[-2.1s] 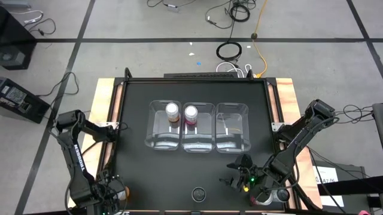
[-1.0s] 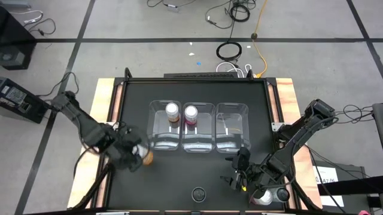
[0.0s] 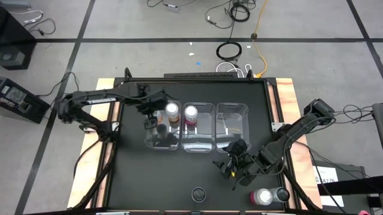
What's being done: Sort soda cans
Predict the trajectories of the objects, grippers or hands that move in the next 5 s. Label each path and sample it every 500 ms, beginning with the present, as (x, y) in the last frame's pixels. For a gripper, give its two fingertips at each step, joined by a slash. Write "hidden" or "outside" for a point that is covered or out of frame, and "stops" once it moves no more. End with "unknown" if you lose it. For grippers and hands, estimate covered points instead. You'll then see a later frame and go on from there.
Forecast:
left gripper: (157, 110)/(154, 123) (159, 109)/(157, 122) (161, 109)/(158, 121) (162, 108)/(159, 121) (162, 108)/(160, 121) (162, 108)/(160, 121) (162, 108)/(160, 121) (161, 106)/(159, 122) (162, 102)/(161, 120) (158, 97)/(158, 116) (156, 107)/(156, 127)

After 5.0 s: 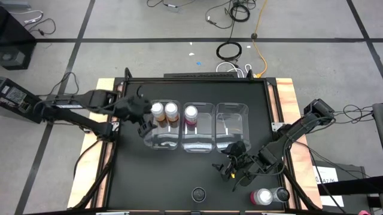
left gripper: (156, 107)/(156, 127) (159, 139)/(161, 156) (157, 160)/(165, 176) (163, 159)/(166, 177) (170, 163)/(169, 182) (172, 170)/(167, 190) (168, 170)/(159, 188) (165, 170)/(154, 187) stops
right gripper: (221, 150)/(212, 164) (221, 151)/(212, 165) (220, 153)/(212, 167) (217, 155)/(210, 171) (213, 155)/(208, 175) (209, 162)/(204, 182) (198, 177)/(193, 197) (197, 183)/(193, 202) (197, 184)/(193, 203) (198, 185)/(194, 203) (199, 187)/(195, 202)

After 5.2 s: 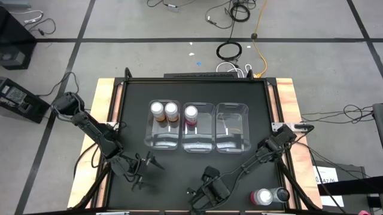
gray can with black top: hidden (209, 159) hidden hidden (233, 124) (236, 119) stops
left gripper: (165, 170)/(154, 187) (166, 163)/(158, 181) (167, 157)/(163, 176) (168, 156)/(165, 175) (168, 155)/(166, 174) (169, 152)/(167, 171) (170, 147)/(170, 166) stops
right gripper: (199, 188)/(196, 202) (209, 162)/(206, 177) (216, 134)/(215, 149) (226, 121)/(227, 135) (235, 115)/(237, 129) (236, 111)/(240, 125) (237, 110)/(241, 123) (237, 110)/(242, 124) (237, 108)/(243, 124) (240, 105)/(247, 123) (248, 103)/(250, 121)

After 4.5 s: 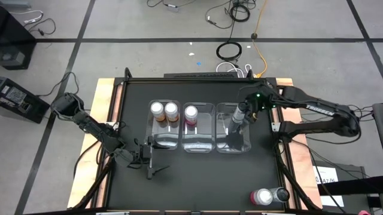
left gripper: (170, 147)/(170, 166) (170, 148)/(170, 167) (170, 154)/(167, 173) (170, 158)/(166, 177) (170, 158)/(166, 177) stops
right gripper: (240, 105)/(247, 124) (247, 103)/(250, 121) (250, 105)/(249, 123) (238, 119)/(237, 137) (229, 128)/(228, 147) (228, 127)/(228, 146) (229, 130)/(227, 148) (236, 140)/(232, 157) (246, 153)/(239, 168) (250, 163)/(244, 178) (252, 174)/(248, 190)

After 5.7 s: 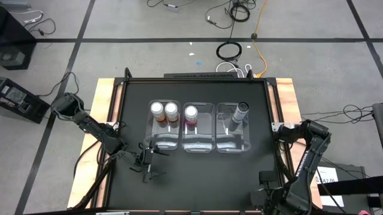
right gripper: (256, 188)/(254, 207) (258, 188)/(257, 207) (260, 188)/(258, 207) (259, 188)/(257, 206) (259, 190)/(257, 204) (259, 190)/(257, 204) (251, 185)/(249, 199) (244, 178)/(241, 192) stops

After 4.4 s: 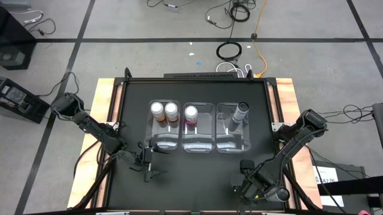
pink bottle with white cap: hidden hidden hidden hidden hidden hidden hidden (211, 144) (204, 128) (202, 122) (204, 118)
right gripper: (244, 179)/(241, 193) (244, 179)/(241, 193) (245, 179)/(242, 193) (245, 179)/(242, 193) (245, 179)/(242, 193) (240, 172)/(238, 186) (228, 155)/(227, 170) (214, 136)/(215, 150) (205, 121)/(206, 135) (203, 115)/(204, 128) (204, 111)/(205, 125)

